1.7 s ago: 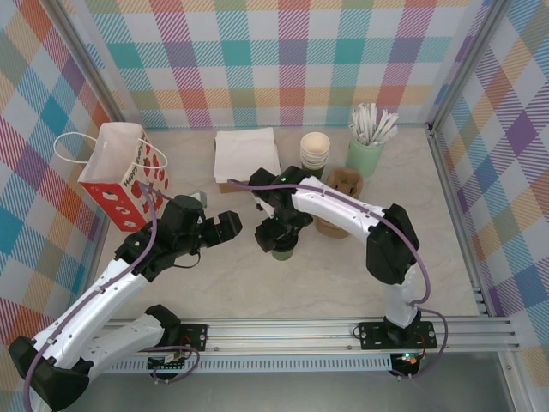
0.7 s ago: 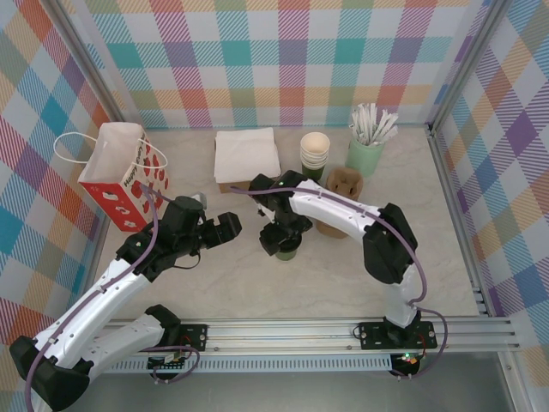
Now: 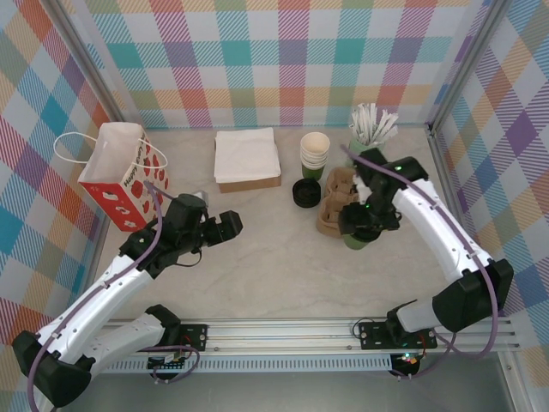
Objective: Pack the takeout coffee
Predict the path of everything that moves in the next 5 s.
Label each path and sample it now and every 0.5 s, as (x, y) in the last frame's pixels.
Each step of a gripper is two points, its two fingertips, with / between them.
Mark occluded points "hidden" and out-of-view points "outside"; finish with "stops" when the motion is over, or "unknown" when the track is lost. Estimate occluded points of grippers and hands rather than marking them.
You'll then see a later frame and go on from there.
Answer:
green coffee cup with black lid: (361, 232) (377, 221) (389, 212) stops
red and white paper bag: (124, 176) (124, 176) (124, 176) (124, 176) (124, 176) (124, 176) (124, 176) (124, 176) (127, 180) (157, 201) (195, 217)
robot's left gripper: (210, 231)/(236, 222) (209, 224)/(236, 215) (207, 220)/(235, 212) (207, 209)/(236, 200) (166, 170)/(199, 161) (120, 150)/(157, 144) (126, 157)/(155, 155) (134, 160)/(142, 160) (136, 159)/(137, 159) (168, 186)/(169, 186) (238, 204)/(239, 204)
robot's right gripper: (347, 232)/(375, 229) (379, 213)/(406, 217) (376, 209)/(403, 213) (377, 205)/(408, 209) (384, 203)/(418, 209) (372, 210)/(402, 219) (370, 214)/(399, 224) (370, 214)/(399, 224) (370, 214)/(399, 224) stops

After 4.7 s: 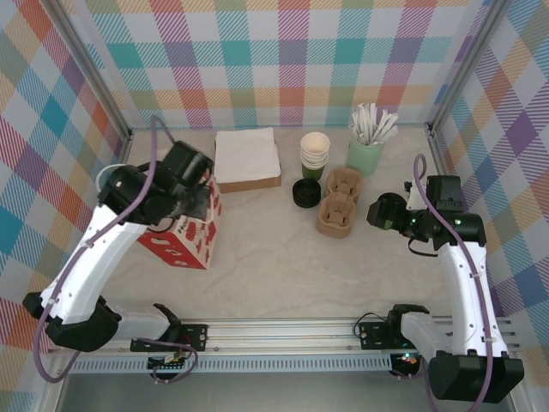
red and white paper bag: (176, 214) (208, 219) (239, 224) (254, 226) (258, 226) stops
brown pulp cup carrier: (340, 201) (340, 201) (340, 201) (340, 201) (340, 201) (340, 201) (340, 200) (340, 198) (340, 197) (340, 194) (345, 186)
robot's left gripper: (194, 196)/(195, 196) (248, 205)/(249, 205) (259, 209)/(266, 212) (229, 197)/(257, 206) (188, 207)/(218, 211) (172, 211)/(203, 211) (175, 211)/(207, 211) (176, 211)/(208, 211) (178, 211)/(211, 211) (182, 210)/(215, 211) (190, 209)/(225, 211)
robot's right gripper: (372, 214)/(401, 223) (371, 214)/(401, 221) (370, 214)/(400, 217) (367, 206)/(393, 203) (349, 207)/(368, 195) (336, 204)/(349, 189) (336, 206)/(346, 195) (337, 203)/(345, 193) (338, 200)/(344, 192) (341, 194)/(346, 187) (347, 182)/(354, 175)

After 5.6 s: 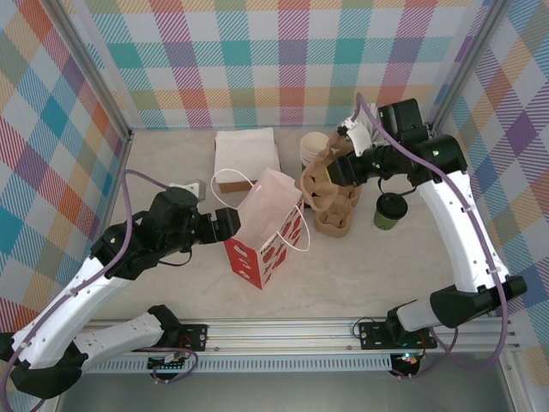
red and white paper bag: (262, 227) (262, 227) (262, 227) (269, 223) (273, 223) (277, 224) (279, 225) (279, 226) (279, 227) stops
brown pulp cup carrier: (327, 172) (299, 182) (271, 193) (268, 198) (271, 205) (275, 211) (277, 215) (277, 218) (278, 220) (280, 223) (283, 227)
robot's left gripper: (207, 222)/(235, 217) (214, 230)/(239, 225) (214, 234)/(237, 229) (216, 238)/(238, 232) (218, 237)/(239, 231) (221, 236)/(242, 231) (224, 232)/(245, 227) (220, 225)/(246, 220) (224, 213)/(252, 209) (221, 207)/(249, 202) (224, 208)/(251, 203)
robot's right gripper: (326, 172)/(333, 167) (280, 182)/(283, 179) (265, 194)/(270, 192) (272, 198)/(278, 195) (275, 203)/(282, 199) (279, 209)/(285, 205) (281, 217)/(288, 212) (278, 220)/(285, 215) (278, 222)/(285, 216) (282, 226)/(288, 221) (282, 234)/(289, 229)

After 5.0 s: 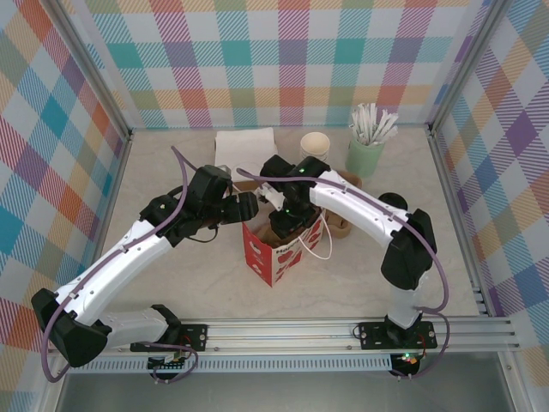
brown pulp cup carrier: (283, 227) (286, 232) (286, 236) (281, 238) stops
robot's left gripper: (224, 208)/(251, 203) (224, 208)/(251, 203) (226, 208)/(252, 204) (228, 210)/(254, 205) (224, 208)/(252, 203) (218, 205)/(246, 200) (210, 205)/(239, 201) (209, 195)/(238, 197) (243, 161)/(270, 173) (263, 157)/(285, 171) (274, 167)/(287, 176)
robot's right gripper: (282, 234)/(289, 229) (285, 239)/(292, 234) (286, 245)/(295, 237) (276, 237)/(293, 224) (271, 215)/(294, 198) (280, 189)/(308, 169) (314, 172)/(347, 157) (375, 173)/(413, 174) (375, 205)/(411, 208) stops

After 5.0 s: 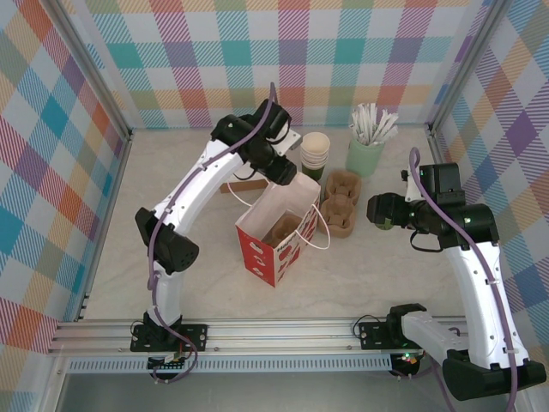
red and white paper bag: (278, 225) (264, 225) (250, 226) (242, 220) (242, 218) (243, 217) (245, 215) (260, 216) (266, 216) stops
brown pulp cup carrier: (280, 238) (267, 238) (254, 239) (248, 233) (248, 233) (248, 232) (247, 232) (260, 232) (269, 232) stops
robot's left gripper: (274, 167)/(287, 176) (277, 171)/(278, 171) (241, 175)/(241, 175) (217, 172)/(218, 171) (202, 162)/(225, 163) (217, 155)/(237, 169) (237, 168)/(237, 168) (238, 175)/(238, 175) (226, 173)/(245, 173) (204, 183)/(230, 184) (201, 189)/(228, 189)
robot's right gripper: (374, 208)/(409, 211) (373, 208)/(408, 212) (372, 206)/(407, 211) (381, 208)/(414, 214) (380, 209)/(413, 214) (377, 209)/(409, 214) (378, 210)/(411, 215) (381, 210)/(413, 218) (377, 217)/(408, 224) (376, 211)/(406, 217) (376, 212)/(406, 217)

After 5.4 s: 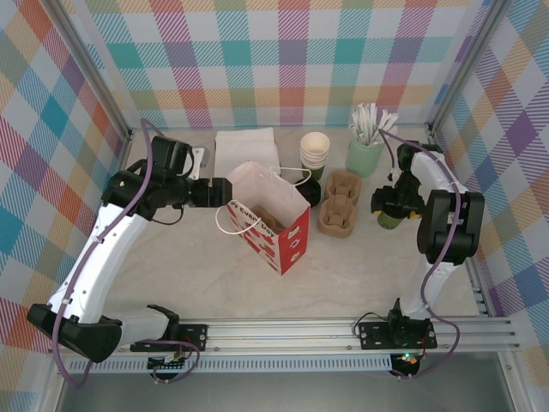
green coffee cup with black lid: (393, 212) (393, 210) hidden hidden hidden hidden hidden (271, 207) (273, 211) (275, 214) (276, 215)
robot's left gripper: (201, 192)/(228, 192) (201, 192)/(228, 192) (201, 193)/(228, 193) (208, 188)/(234, 184) (218, 190)/(240, 184) (221, 195)/(241, 188) (221, 196)/(241, 190) stops
robot's right gripper: (378, 214)/(407, 217) (379, 213)/(405, 215) (380, 206)/(407, 207) (361, 197)/(391, 193) (311, 177)/(340, 166) (268, 199)/(294, 185) (263, 207)/(288, 193) (261, 214)/(286, 200) (269, 210)/(294, 197) (270, 217)/(294, 203) (272, 225)/(294, 210)

